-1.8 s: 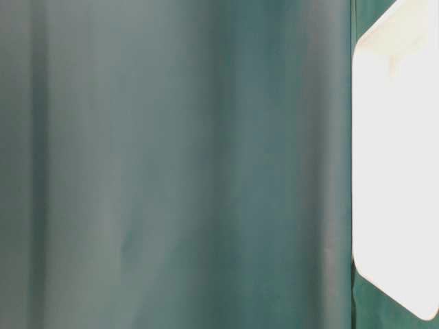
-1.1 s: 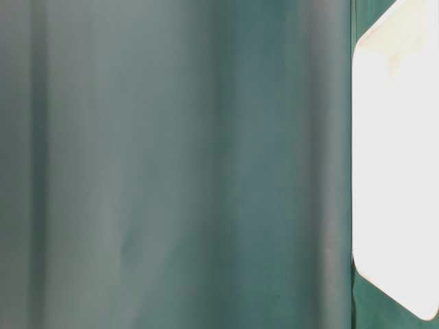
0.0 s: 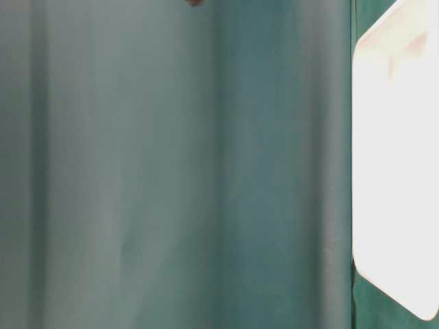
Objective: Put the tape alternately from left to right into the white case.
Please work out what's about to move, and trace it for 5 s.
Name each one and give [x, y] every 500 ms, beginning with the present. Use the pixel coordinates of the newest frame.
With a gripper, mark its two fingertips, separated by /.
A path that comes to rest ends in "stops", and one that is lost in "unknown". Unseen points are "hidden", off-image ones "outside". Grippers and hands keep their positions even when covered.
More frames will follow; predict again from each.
robot's left gripper: outside [244, 318]/outside [300, 301]/[313, 328] [306, 302]/[320, 328] [305, 302]/[320, 328] [307, 303]/outside [309, 304]/outside [313, 307]/outside [326, 317]/outside stops
robot's right gripper: outside/[198, 4] outside/[247, 25] [334, 38]/[317, 59] [342, 42]/[323, 63] [352, 30]/[331, 57] outside/[362, 16] outside outside outside outside outside

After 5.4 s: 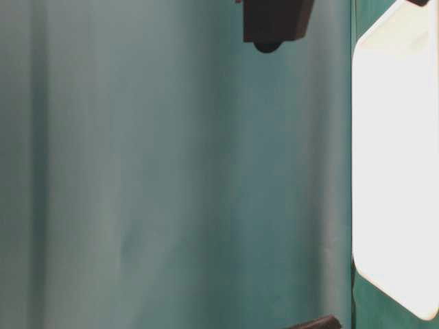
teal tape roll: hidden hidden hidden [415, 45] [388, 62] [395, 61] [394, 65] [415, 66] [421, 66] stops
robot's left gripper: [328, 319]/outside [328, 319]/outside [328, 319]/outside [329, 320]/outside [329, 320]/outside [329, 320]/outside [329, 320]/outside [329, 319]/outside [330, 320]/outside [336, 325]/outside [336, 325]/outside
robot's right gripper: outside outside outside [386, 56]/[379, 61] [361, 73]/[354, 72] [372, 70]/[364, 67] [370, 75]/[363, 72] [379, 78]/[358, 70] [347, 89]/[328, 87] [312, 82]/[298, 91] [285, 24]/[276, 49]

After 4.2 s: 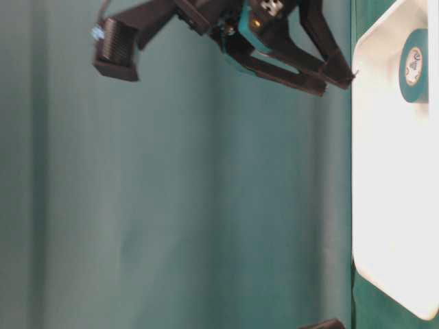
robot's left gripper: [332, 322]/outside [336, 325]/outside [335, 324]/outside [335, 324]/outside outside outside outside outside outside outside outside
robot's right gripper: [334, 88]/[315, 91] [298, 62]/[287, 77] [283, 8]/[275, 37] [284, 7]/[276, 37] [289, 7]/[280, 37] [308, 2]/[295, 35] stops

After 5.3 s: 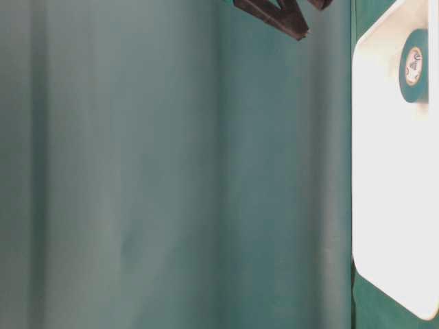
blue tape roll: hidden hidden [376, 327] [364, 264] [371, 200] [384, 179] [396, 168] [423, 160] stops
robot's left gripper: outside outside outside [339, 259]/[341, 260] [348, 195]/[349, 194] [361, 173]/[363, 172] [370, 171]/[372, 169] [361, 169]/[392, 156] [342, 188]/[370, 180] [349, 223]/[385, 232] [353, 275]/[393, 303]
robot's right gripper: outside/[297, 33] outside/[297, 33] outside/[307, 35] [333, 8]/[317, 43] [337, 5]/[319, 42] [337, 5]/[320, 41] [338, 4]/[320, 41] [342, 1]/[324, 38] [343, 0]/[325, 38] outside/[327, 36] outside/[329, 34]

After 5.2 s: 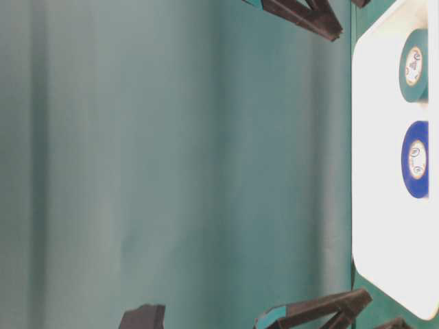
white tape roll: hidden hidden hidden hidden hidden hidden hidden hidden hidden [427, 206] [397, 197]
robot's right gripper: outside/[329, 34] outside/[347, 35] [427, 37]/[390, 77] outside outside outside outside outside outside outside/[435, 214] [419, 209]/[398, 209]

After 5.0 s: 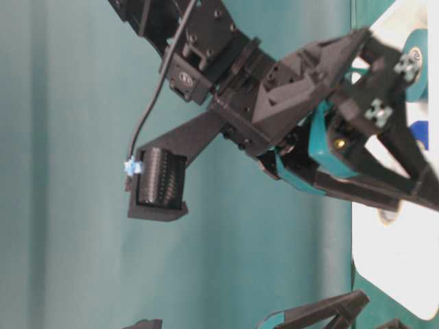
white tape roll: [398, 197] [375, 177] [377, 139] [371, 118] [364, 97] [378, 84] [383, 83] stops
robot's right gripper: [421, 209]/[400, 209] [387, 190]/[372, 187] [388, 152]/[376, 148] [379, 117]/[367, 113] [368, 107]/[358, 103] [379, 97]/[363, 91] [382, 105]/[357, 95] [363, 117]/[335, 116] [395, 106]/[357, 123] [368, 59]/[336, 87] [354, 27]/[327, 63]

